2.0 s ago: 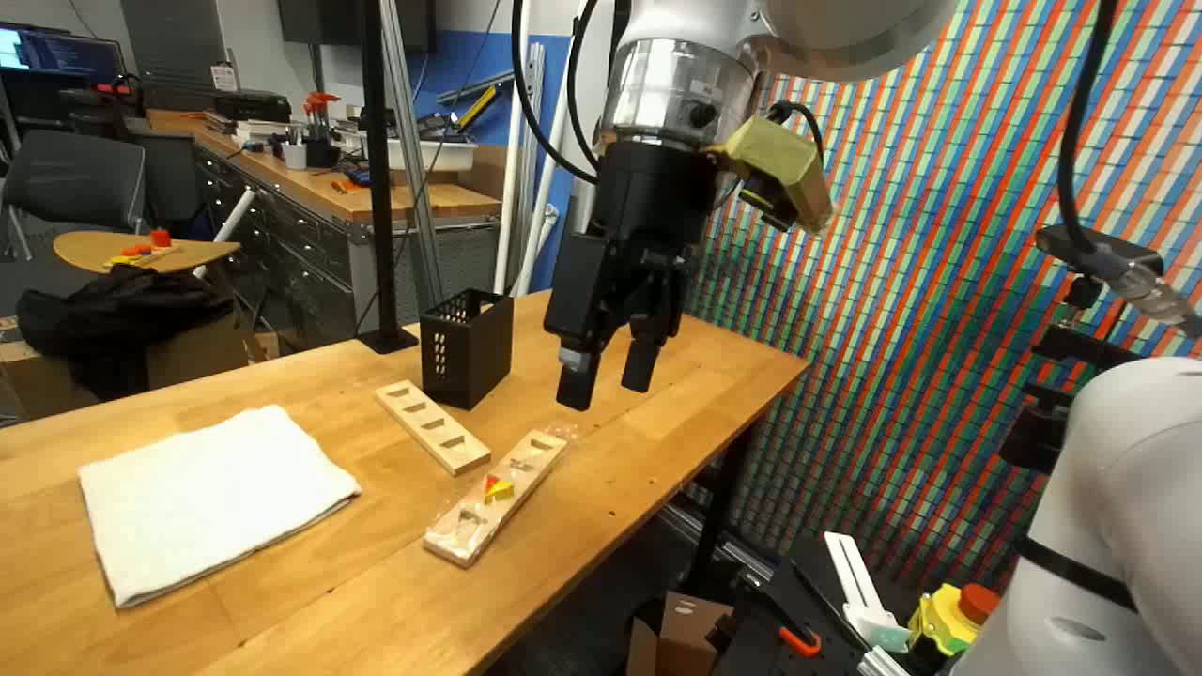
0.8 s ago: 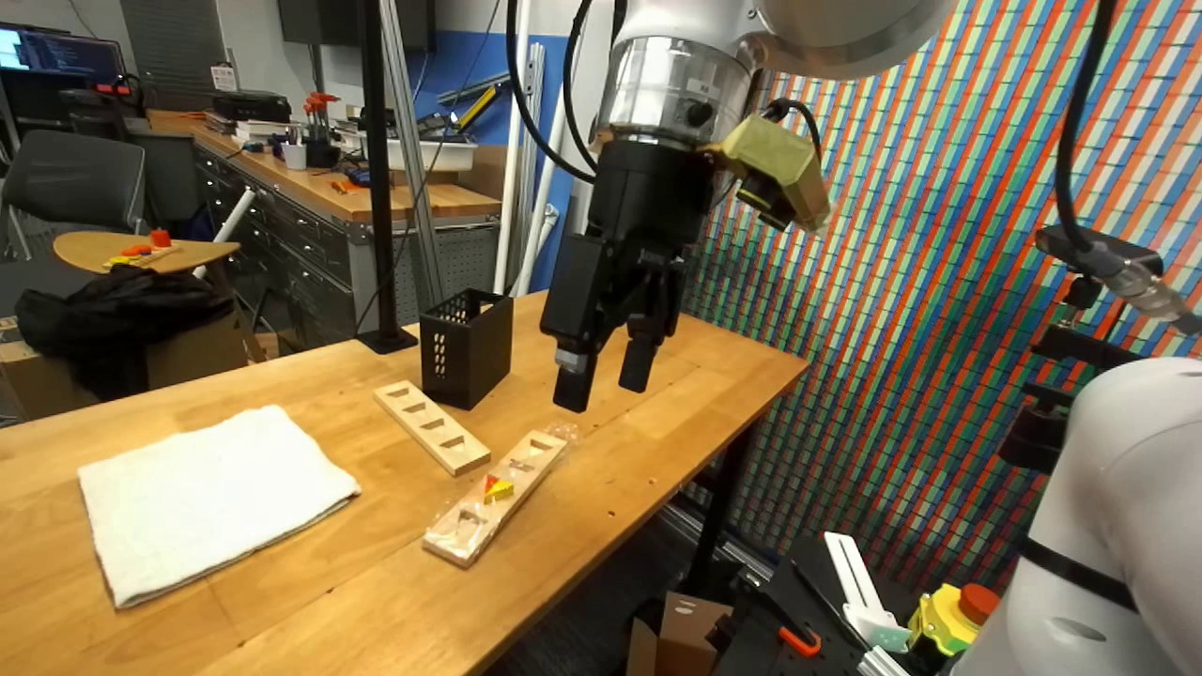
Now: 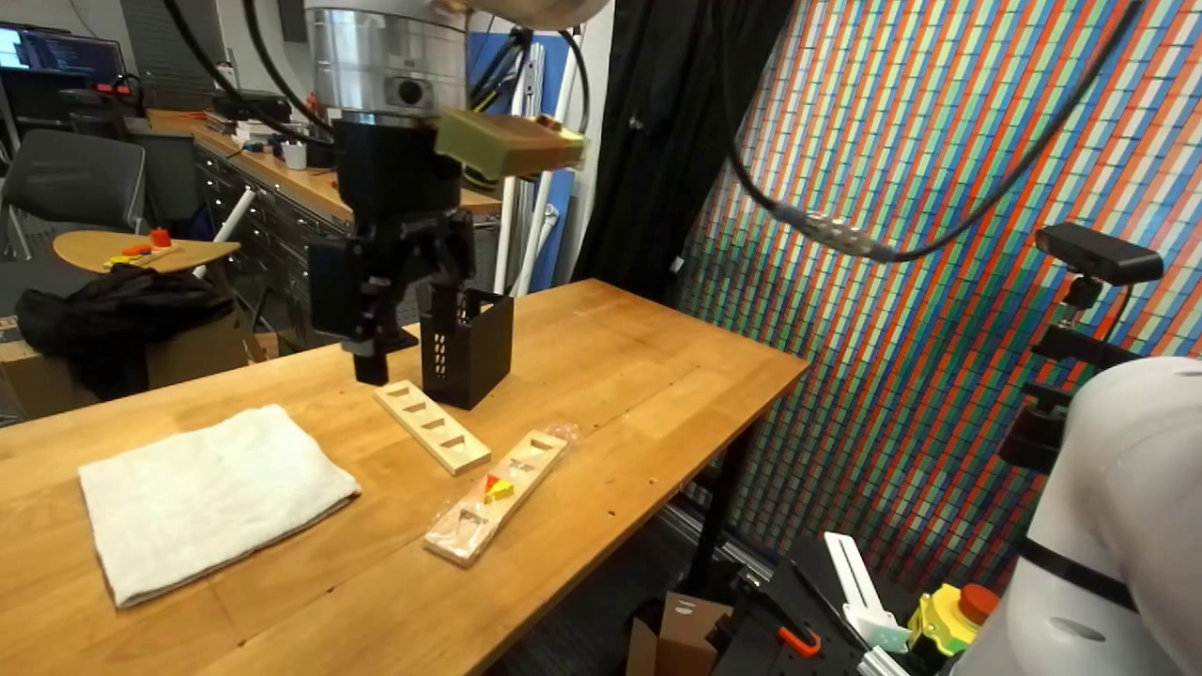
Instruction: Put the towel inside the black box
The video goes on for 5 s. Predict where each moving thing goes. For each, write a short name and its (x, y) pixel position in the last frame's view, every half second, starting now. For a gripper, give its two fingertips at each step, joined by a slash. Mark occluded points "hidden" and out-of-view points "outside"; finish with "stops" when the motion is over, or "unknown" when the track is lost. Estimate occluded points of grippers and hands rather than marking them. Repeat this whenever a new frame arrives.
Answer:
white towel: (212, 498) (212, 498) (212, 498) (212, 498) (213, 498) (215, 498) (214, 487) (226, 435) (287, 371) (391, 297) (460, 264)
gripper: (443, 332)/(378, 377) (342, 284)/(279, 327) (253, 315)/(181, 361) (228, 383)/(163, 435) (249, 455)/(194, 510) (241, 483)/(199, 527) (213, 482)/(202, 493) (209, 427)/(199, 436) (277, 340)/(268, 346) (393, 272)/(387, 276) (460, 245)/(456, 249)

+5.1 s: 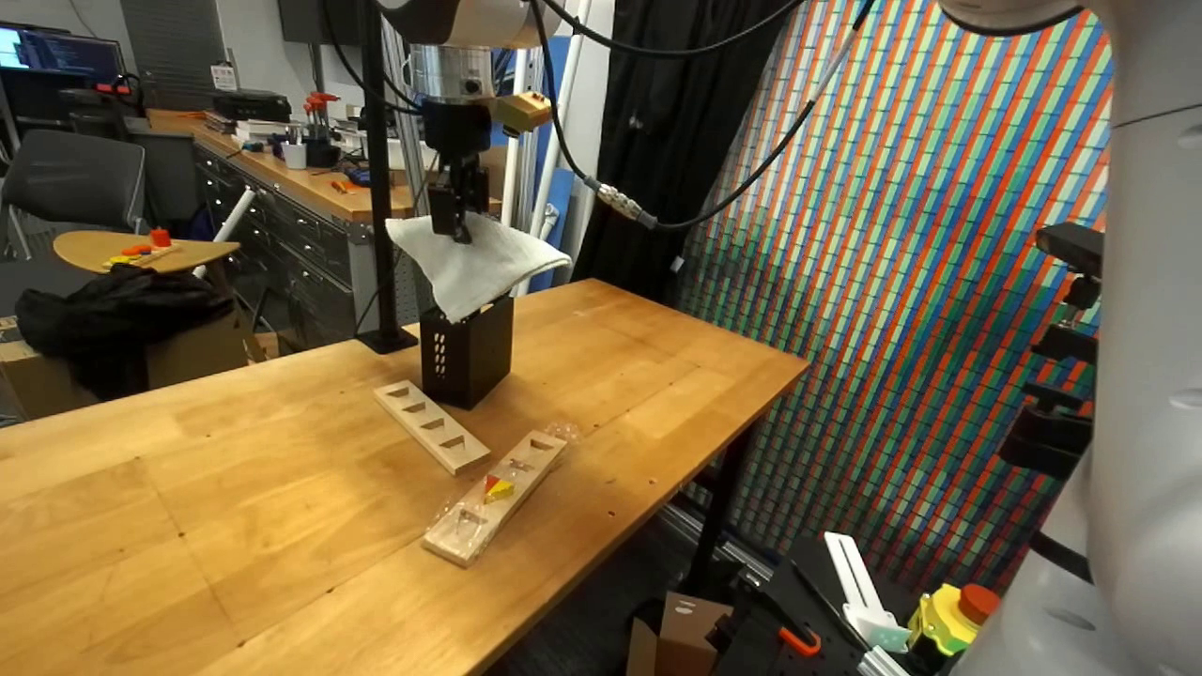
white towel: (473, 261) (472, 286) (471, 304) (467, 304) (451, 308) stops
gripper: (469, 247)/(465, 250) (469, 273)/(465, 276) (468, 305)/(465, 308) (464, 323)/(459, 326) (450, 340)/(446, 342) (441, 346)/(436, 347) (450, 305)/(441, 308) (459, 257)/(438, 264) (450, 271)/(443, 274) (447, 277)/(447, 277) (451, 290)/(450, 290)

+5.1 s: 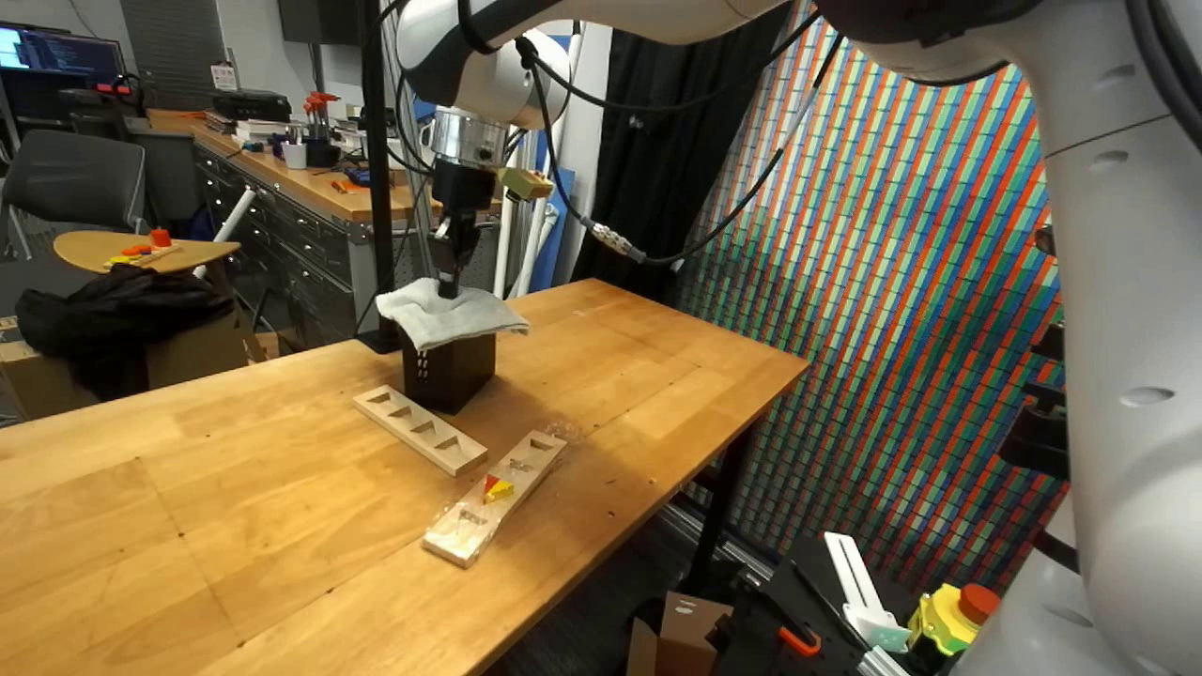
white towel: (447, 312) (441, 326) (436, 336) (431, 339) stops
gripper: (450, 297)/(450, 297) (445, 324)/(445, 324) (429, 380)/(429, 380) (426, 375)/(426, 375) (433, 300)/(433, 300) (414, 270)/(413, 270) (390, 308)/(390, 308) (412, 341)/(412, 342) (427, 338)/(426, 338) (419, 325)/(419, 325) (425, 320)/(425, 320)

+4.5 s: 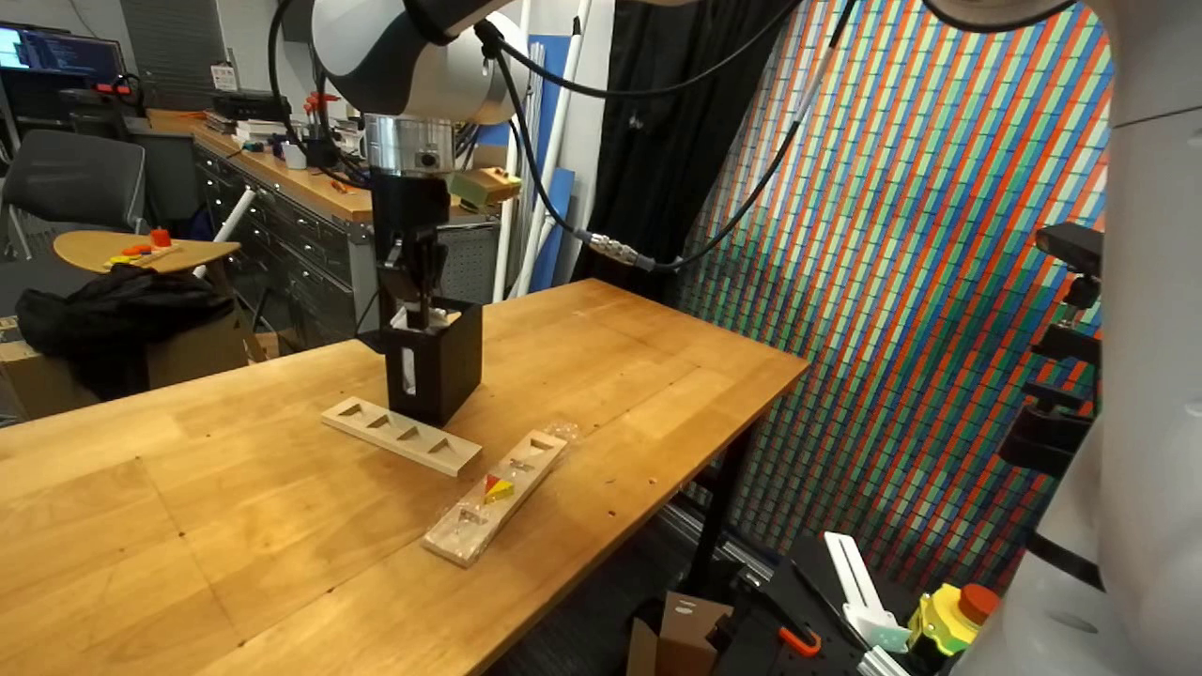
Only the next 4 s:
white towel: (428, 342) (428, 342) (425, 345) (422, 348) (413, 354) (398, 356) stops
black box: (434, 361) (434, 361) (431, 361) (428, 361) (416, 361) (402, 362) stops
gripper: (420, 326)/(420, 327) (425, 319)/(424, 319) (419, 330)/(418, 330) (413, 344)/(413, 344) (401, 360)/(401, 360) (390, 372)/(389, 372) (387, 336)/(386, 336) (389, 288)/(384, 289) (398, 284)/(386, 287)

